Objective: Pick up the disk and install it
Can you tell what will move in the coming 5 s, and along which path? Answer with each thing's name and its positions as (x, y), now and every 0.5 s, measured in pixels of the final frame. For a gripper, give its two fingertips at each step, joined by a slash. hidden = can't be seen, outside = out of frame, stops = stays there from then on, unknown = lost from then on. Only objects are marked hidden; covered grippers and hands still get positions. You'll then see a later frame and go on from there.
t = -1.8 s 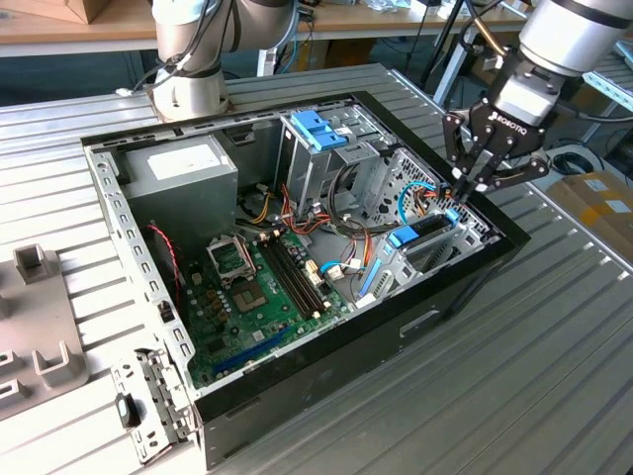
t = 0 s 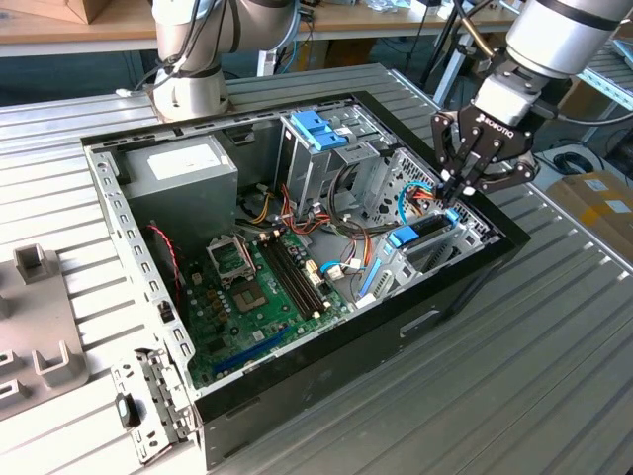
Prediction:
gripper: (447, 195)/(452, 199) (445, 196)/(451, 200) (445, 196)/(450, 200) (444, 196)/(449, 201) (443, 197)/(447, 201) (441, 197)/(445, 202) (439, 199)/(443, 204) (437, 201)/(441, 206) stops

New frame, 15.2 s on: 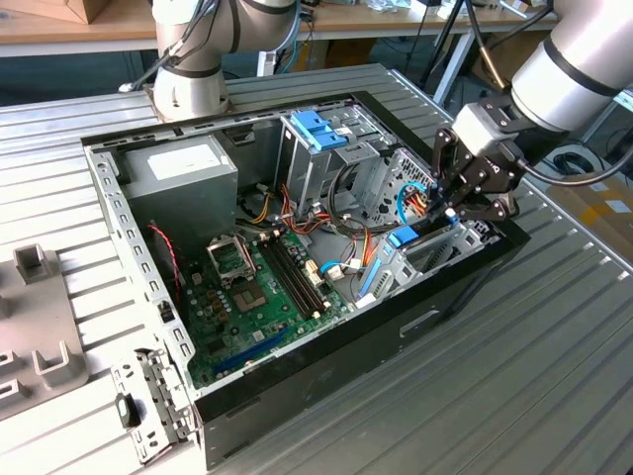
gripper: (435, 211)/(438, 216) (433, 212)/(437, 217) (433, 213)/(436, 218) (433, 213)/(436, 219) (431, 211)/(438, 221) (432, 210)/(438, 220) (436, 202)/(443, 212) (440, 204)/(443, 209) (445, 205)/(445, 205) (448, 203)/(448, 203) (450, 202)/(451, 202)

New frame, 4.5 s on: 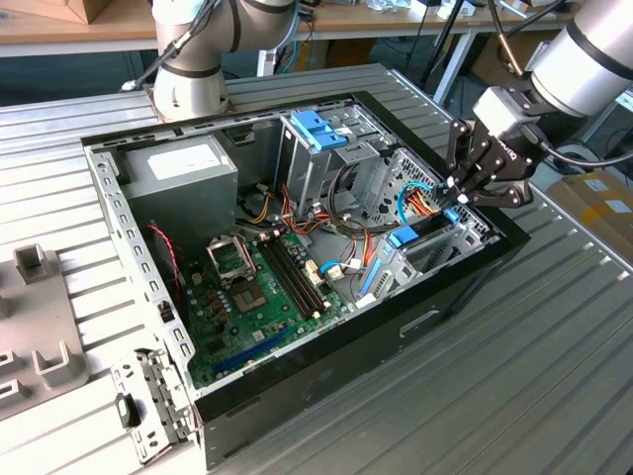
gripper: (448, 203)/(448, 203) (450, 202)/(451, 202) (454, 199)/(454, 199) (455, 199)/(455, 199) (455, 199)/(455, 199) (455, 199)/(455, 199) (450, 191)/(461, 207) (449, 189)/(463, 208) (450, 187)/(464, 206) stops

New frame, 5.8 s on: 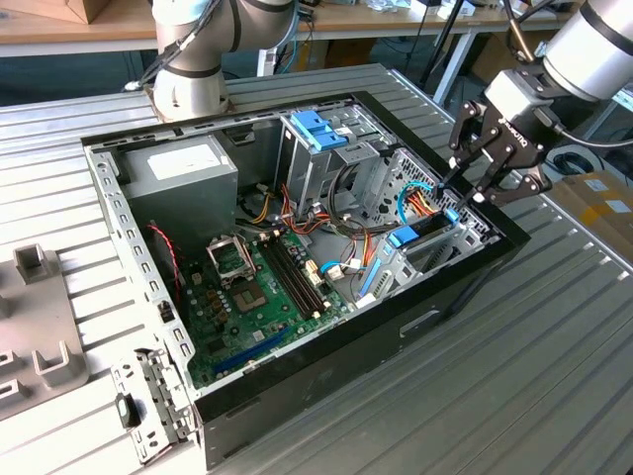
gripper: (449, 183)/(463, 203) (446, 181)/(461, 200) (444, 178)/(458, 197) (446, 175)/(460, 195) (445, 174)/(459, 194) (435, 175)/(449, 195) (431, 177)/(445, 197) (435, 183)/(440, 192) stops

